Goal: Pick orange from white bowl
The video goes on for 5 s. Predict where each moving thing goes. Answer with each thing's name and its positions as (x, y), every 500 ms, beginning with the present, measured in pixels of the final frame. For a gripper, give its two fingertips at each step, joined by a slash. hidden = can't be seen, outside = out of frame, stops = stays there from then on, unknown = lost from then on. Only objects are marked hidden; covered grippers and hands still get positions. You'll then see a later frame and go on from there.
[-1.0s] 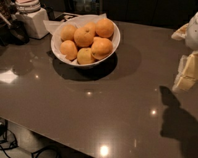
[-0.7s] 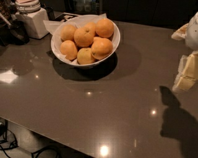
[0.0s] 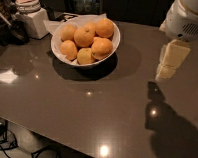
robot gripper: (159, 80)/(162, 61) (151, 75)/(154, 56) (125, 60)/(129, 44) (121, 58)/(124, 42) (107, 53)/(111, 38) (104, 52)/(107, 37) (100, 51)/(104, 36) (98, 51)/(101, 36) (97, 56)/(102, 41) (97, 57)/(102, 43) (97, 57)/(103, 44)

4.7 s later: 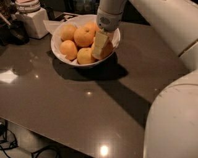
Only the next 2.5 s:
orange: (102, 49) (103, 48) (104, 48) (106, 47) (107, 46) (111, 48)
robot gripper: (97, 57)/(102, 44) (98, 57)/(103, 44) (99, 57)/(104, 44) (101, 57)/(106, 44) (102, 57)/(106, 44) (107, 60)/(111, 46)

